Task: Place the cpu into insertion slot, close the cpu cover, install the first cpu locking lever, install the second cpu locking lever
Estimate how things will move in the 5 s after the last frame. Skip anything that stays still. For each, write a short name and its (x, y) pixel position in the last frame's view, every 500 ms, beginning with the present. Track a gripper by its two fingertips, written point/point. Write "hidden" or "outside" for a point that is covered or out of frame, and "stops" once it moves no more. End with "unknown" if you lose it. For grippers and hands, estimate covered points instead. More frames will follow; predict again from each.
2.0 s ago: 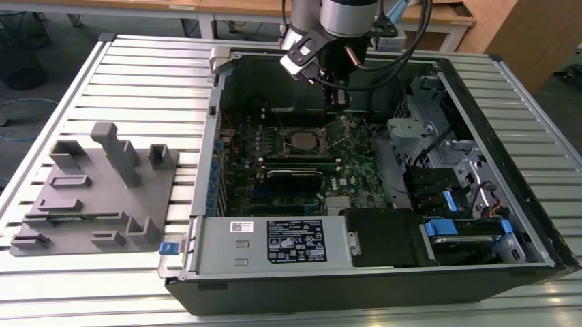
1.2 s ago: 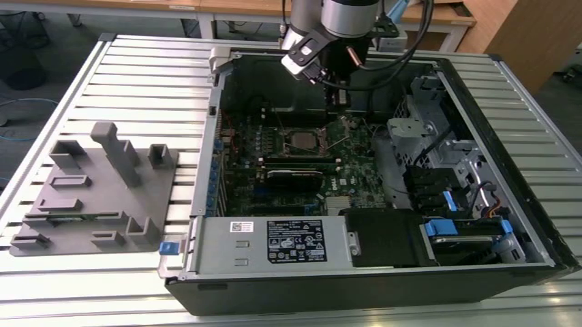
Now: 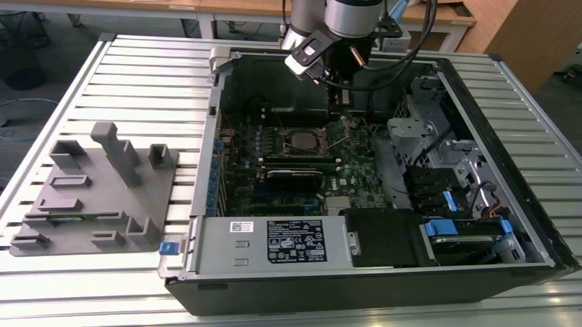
gripper: (333, 128)/(333, 128) (333, 128)/(333, 128) (334, 128)/(334, 128) (335, 128)/(335, 127) (336, 128)/(336, 127) (338, 128)/(338, 127) (341, 128)/(341, 127) (344, 128)/(344, 127) (347, 128)/(346, 127) stops

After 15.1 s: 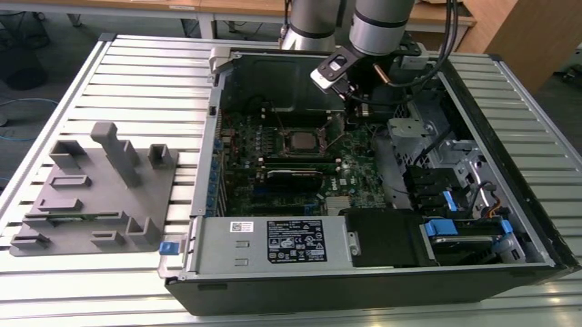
gripper: (348, 136)/(348, 136) (347, 136)/(347, 136) (347, 136)/(347, 136) (346, 137)/(346, 136) (344, 137)/(344, 137) (344, 137)/(344, 137) (343, 137)/(343, 137) (342, 138)/(342, 137) (339, 138)/(339, 138) stops

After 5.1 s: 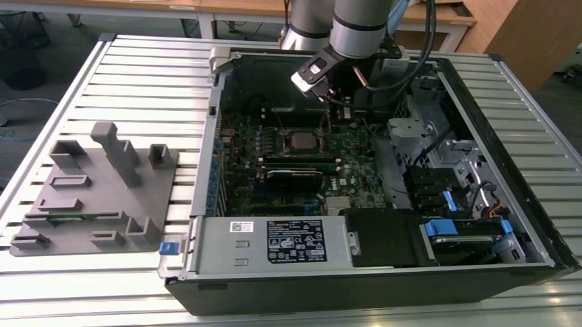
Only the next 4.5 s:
metal CPU socket cover: (323, 129) (317, 131) (313, 133) (310, 135) (308, 137) (306, 139) stops
gripper: (334, 139)/(334, 138) (330, 139)/(330, 139) (326, 140)/(326, 139) (323, 140)/(323, 140) stops

